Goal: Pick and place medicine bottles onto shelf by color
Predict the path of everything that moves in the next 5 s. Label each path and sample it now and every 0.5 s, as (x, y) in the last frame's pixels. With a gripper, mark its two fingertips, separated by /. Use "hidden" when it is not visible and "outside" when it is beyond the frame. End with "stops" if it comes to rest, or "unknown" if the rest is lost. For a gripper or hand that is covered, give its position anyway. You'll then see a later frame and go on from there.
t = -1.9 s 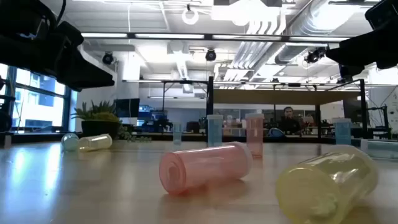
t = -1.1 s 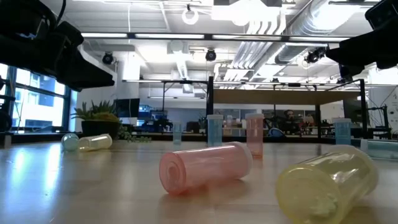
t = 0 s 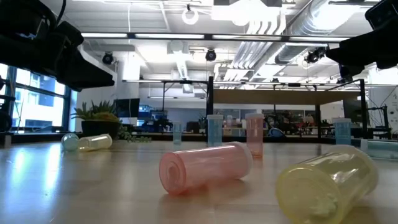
robot's left gripper: (114, 83)/(112, 79) (114, 83)/(112, 79) (114, 83)/(112, 79) (114, 83)/(112, 79) (114, 83)/(112, 79) (114, 82)/(111, 80) (115, 79)/(112, 77) (115, 79)/(113, 76) (115, 79)/(113, 76) (117, 71)/(115, 67) (119, 38)/(118, 32)
robot's right gripper: (338, 48)/(326, 56) (338, 48)/(326, 56) (338, 48)/(326, 56) (338, 48)/(326, 56) (338, 48)/(326, 56) (338, 48)/(326, 56) (338, 48)/(326, 56) (338, 48)/(326, 56) (338, 48)/(326, 56) (333, 40)/(323, 50) (324, 10)/(317, 23)

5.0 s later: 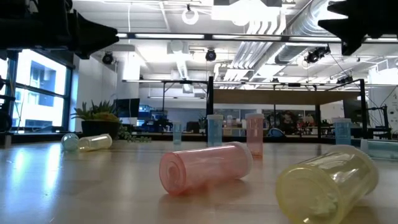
blue medicine bottle: (343, 133) (343, 133) (343, 133) (343, 133) (343, 133) (343, 133) (343, 133) (343, 132) (299, 75) (296, 51) (297, 52)
robot's left gripper: (119, 38)/(118, 32) (120, 51)/(118, 44) stops
robot's right gripper: (324, 10)/(317, 23) (321, 26)/(319, 40) (329, 65)/(335, 77) (336, 90)/(345, 99) (337, 115)/(350, 119) (336, 122)/(348, 124) (336, 124)/(344, 126) (335, 120)/(342, 122) (295, 59)/(300, 62) (288, 35)/(294, 36) (300, 44)/(306, 44)

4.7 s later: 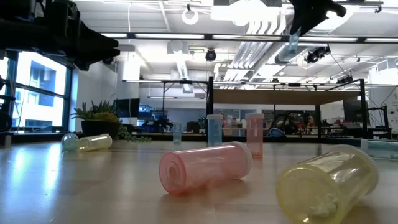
blue medicine bottle: (294, 41) (299, 59) (304, 76) (307, 83) (310, 85) stops
robot's right gripper: (293, 36)/(298, 37) (302, 51)/(309, 52) (302, 72)/(308, 73) (303, 82)/(310, 81) (306, 82)/(312, 81) (306, 84)/(313, 83) (306, 84)/(315, 83) (305, 84)/(314, 83) (304, 83)/(314, 82) (303, 82)/(313, 81) (302, 80)/(312, 79)

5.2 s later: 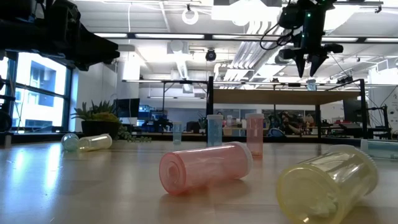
robot's left gripper: (120, 54)/(119, 48) (120, 56)/(118, 50) (120, 56)/(118, 50) (120, 56)/(119, 49) (120, 55)/(119, 48) (120, 33)/(119, 25) (147, 30)/(148, 27) (172, 73)/(174, 73) (172, 104)/(178, 103) (172, 106)/(181, 103) (172, 116)/(182, 115)
robot's right gripper: (301, 77)/(311, 76) (295, 57)/(304, 57) (289, 48)/(296, 51) (288, 42)/(295, 46) (285, 32)/(291, 36) (281, 37)/(287, 39) (279, 28)/(285, 30) (278, 27)/(284, 29) stops

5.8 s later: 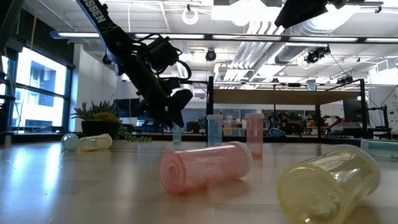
small blue medicine bottle: (177, 133) (178, 121) (183, 89) (193, 40) (211, 39) (219, 51) (219, 68) (220, 84) stops
robot's left gripper: (174, 127)/(182, 127) (176, 126)/(181, 126) (177, 80)/(182, 78) (191, 34)/(194, 32) (208, 30)/(212, 28) (224, 60)/(228, 58) (223, 78)/(227, 77) (220, 83)/(223, 82) (220, 83)/(223, 82) (219, 84)/(225, 82) (219, 73)/(225, 70)
robot's right gripper: (276, 25)/(283, 27) (276, 25)/(283, 27) (276, 25)/(283, 27) (276, 25)/(283, 27) (282, 17)/(288, 21) (285, 17)/(291, 20) stops

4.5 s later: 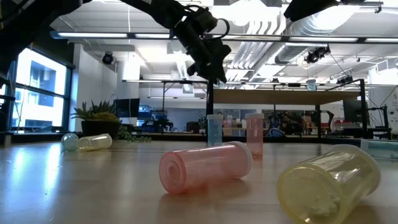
robot's left gripper: (219, 84)/(225, 82) (219, 74)/(225, 71) (210, 58)/(215, 55) (209, 54)/(213, 50) (196, 60)/(200, 55) (179, 56)/(179, 49) (174, 61)/(172, 53) (173, 54)/(169, 44) (172, 55)/(168, 44) stops
robot's right gripper: (286, 16)/(291, 20) (286, 16)/(291, 20) (286, 17)/(291, 20) (287, 24)/(292, 27) (288, 26)/(293, 29) (298, 45)/(301, 49) (284, 40)/(285, 47) (270, 47)/(269, 54) (258, 85)/(256, 87) (252, 100)/(251, 102) (252, 116)/(250, 116)

